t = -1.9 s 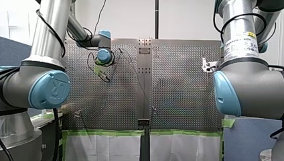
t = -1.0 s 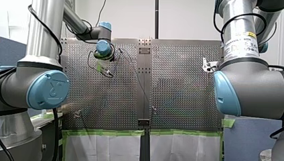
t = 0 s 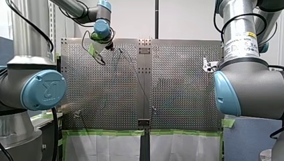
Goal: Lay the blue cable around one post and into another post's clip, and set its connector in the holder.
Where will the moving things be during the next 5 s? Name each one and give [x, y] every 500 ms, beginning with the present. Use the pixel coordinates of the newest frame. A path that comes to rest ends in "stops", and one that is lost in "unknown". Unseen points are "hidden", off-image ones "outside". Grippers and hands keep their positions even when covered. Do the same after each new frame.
robot's left gripper: [109, 47] [116, 47] [122, 40] [122, 36] [120, 36] [118, 37] [116, 37] stops

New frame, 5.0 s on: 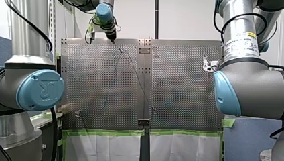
robot's left gripper: [114, 38] [116, 35] [125, 49] [131, 58] [131, 65] [125, 84] [121, 94] [123, 90] [122, 84] [121, 80] [120, 76]

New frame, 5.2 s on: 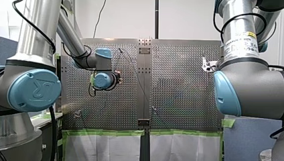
robot's right gripper: [209, 68] [209, 68] [210, 68] [210, 68] [210, 68] [210, 68] [209, 68] [207, 68] [206, 68] [205, 68] [204, 69]

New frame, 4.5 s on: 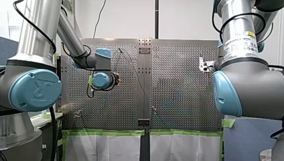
robot's left gripper: [117, 80] [117, 80] [117, 80] [117, 80] [117, 80] [117, 80] [117, 82] [118, 84] [117, 86] [115, 87] [114, 88]
robot's right gripper: [205, 68] [204, 69] [203, 71] [203, 70] [204, 69] [203, 67] [192, 68] [184, 75] [176, 76] [169, 79] [159, 84]

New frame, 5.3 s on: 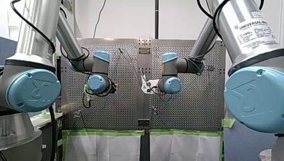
robot's left gripper: [114, 88] [114, 88] [114, 92] [114, 94] stops
robot's right gripper: [152, 86] [158, 88] [158, 91] [153, 92] stops

